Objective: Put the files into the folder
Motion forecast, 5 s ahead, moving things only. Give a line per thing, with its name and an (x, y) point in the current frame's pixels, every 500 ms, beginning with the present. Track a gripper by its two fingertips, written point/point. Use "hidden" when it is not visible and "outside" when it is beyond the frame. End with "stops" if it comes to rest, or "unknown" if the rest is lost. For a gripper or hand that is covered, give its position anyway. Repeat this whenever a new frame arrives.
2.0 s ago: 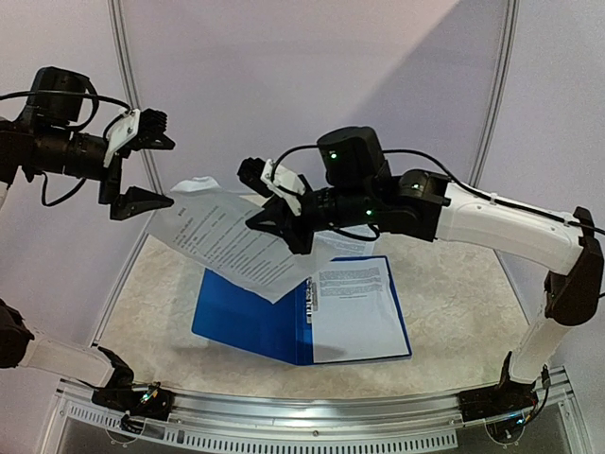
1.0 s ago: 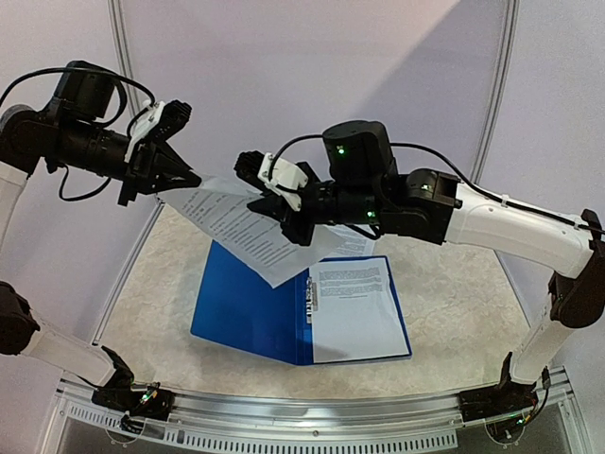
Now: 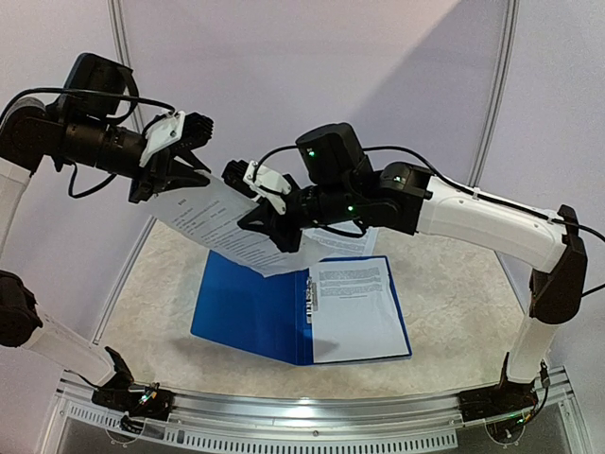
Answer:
white sheet with sparse text: (236, 227) (313, 222) (363, 236) (369, 277) (364, 293) (359, 298) (357, 300) (357, 303) (364, 309) (359, 310) (359, 311)
robot's left gripper: (209, 175)/(208, 183) (176, 134)/(182, 165) (164, 198)/(190, 212) (180, 237)/(207, 238) (189, 253)/(213, 249) (194, 255)/(216, 249) stops
robot's right gripper: (240, 224)/(240, 224) (274, 215)/(274, 215) (385, 231)/(385, 231) (372, 255)/(372, 255) (370, 276)/(370, 276) (366, 280)/(366, 280) (364, 282)/(364, 282) (363, 282)/(370, 290) (359, 275)/(384, 291) (349, 277)/(374, 295) (346, 280)/(377, 293)

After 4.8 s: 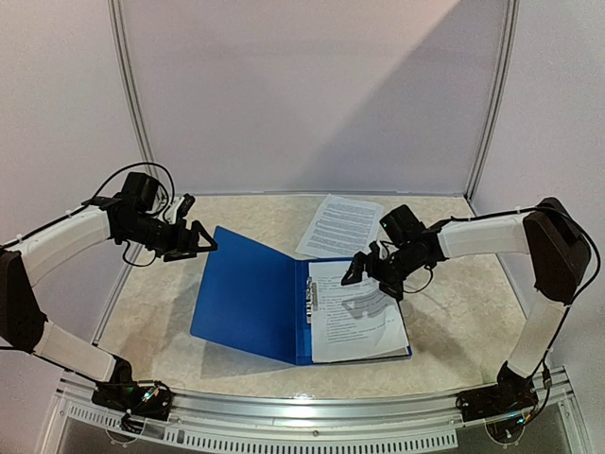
white sheet with sparse text: (357, 311) (363, 312) (363, 316) (373, 316) (379, 317) (376, 322) (373, 326) (363, 317) (355, 311) stops
robot's right gripper: (343, 282)/(371, 298) (349, 286)/(383, 292) (351, 299)/(388, 300) (355, 292)/(392, 296) (383, 295)/(420, 289) (371, 276)/(394, 293) (387, 294)/(392, 299) (390, 298)/(390, 298) (381, 289)/(381, 289) (376, 281)/(376, 281) (384, 290)/(384, 290)

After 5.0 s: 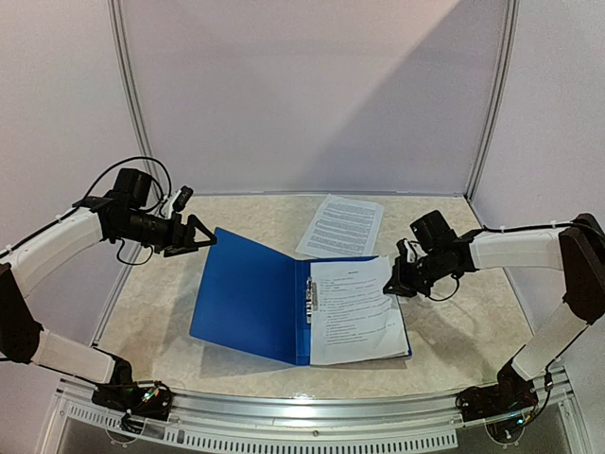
white sheet with dense text: (341, 228) (341, 228) (341, 228) (341, 228) (341, 228) (341, 228) (341, 228) (341, 228) (341, 228) (346, 229) (379, 239)
robot's left gripper: (197, 247)/(215, 240) (197, 247)/(215, 240) (197, 247)/(215, 240) (197, 247)/(215, 240) (197, 247)/(215, 240) (197, 247)/(215, 240) (195, 246)/(213, 239) (186, 241)/(205, 234) (183, 206)/(203, 201) (185, 215)/(205, 209) (184, 213)/(204, 208)
robot's right gripper: (384, 290)/(384, 290) (380, 290)/(380, 290) (379, 287)/(379, 287) (377, 289)/(377, 289) (365, 283)/(392, 296) (374, 279)/(408, 282) (367, 322)/(385, 285) (388, 204)/(419, 200) (356, 220)/(385, 213) (354, 244)/(379, 228) (396, 249)/(423, 237)

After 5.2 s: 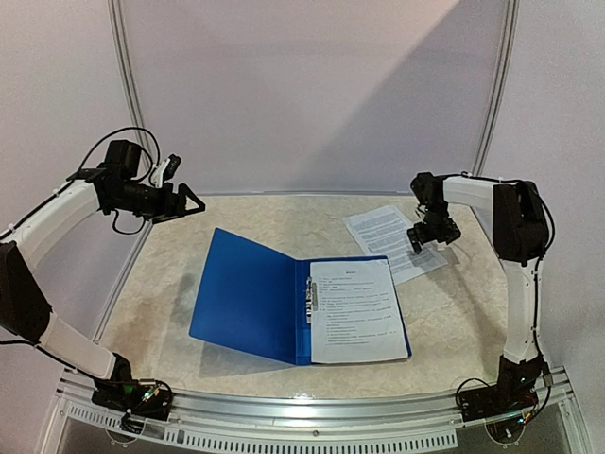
white sheet with dense text: (394, 244) (429, 266) (436, 271) (440, 274) (439, 275) (426, 246) (385, 276) (363, 294) (360, 304) (356, 309) (353, 309)
robot's left gripper: (184, 213)/(204, 208) (185, 212)/(204, 206) (184, 211)/(203, 205) (185, 210)/(204, 204) (185, 210)/(204, 204) (187, 226)/(206, 219) (190, 245)/(208, 235) stops
robot's right gripper: (420, 252)/(448, 243) (452, 279)/(482, 271) (442, 237)/(472, 235) (442, 261)/(462, 261) (453, 263)/(453, 263) (447, 217)/(447, 217) (406, 265)/(406, 265) (383, 275)/(383, 275) (380, 284)/(380, 284) (372, 289)/(372, 289) (370, 289)/(370, 289)

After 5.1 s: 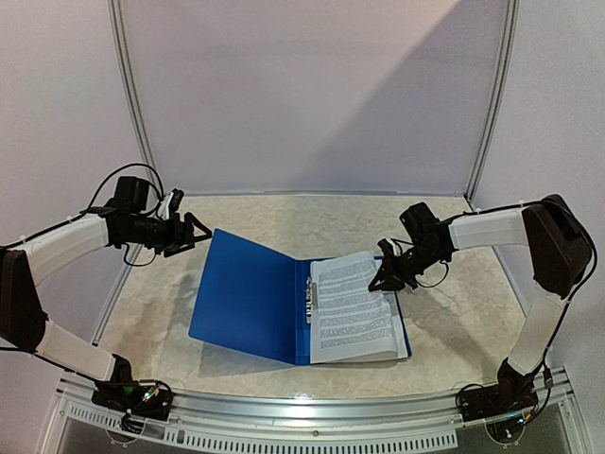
robot's right gripper: (370, 289)/(370, 289) (368, 285)/(371, 287) (362, 277)/(389, 288) (379, 273)/(394, 275) (378, 301)/(378, 301) (374, 300)/(375, 300) (338, 263)/(346, 265) (329, 294)/(342, 274) (287, 261)/(300, 247) (292, 275)/(299, 269) (296, 286)/(309, 276)

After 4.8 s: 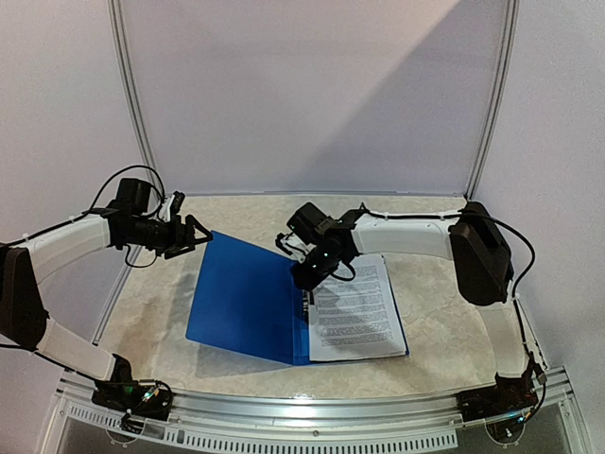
robot's right gripper: (298, 284)/(306, 277) (287, 282)/(302, 271) (286, 285)/(302, 273) (287, 285)/(305, 273) (290, 286)/(305, 277) (288, 286)/(302, 278) (290, 292)/(304, 283) (295, 290)/(320, 272) (383, 242)/(402, 241) (387, 286)/(403, 287) (381, 295)/(394, 295)

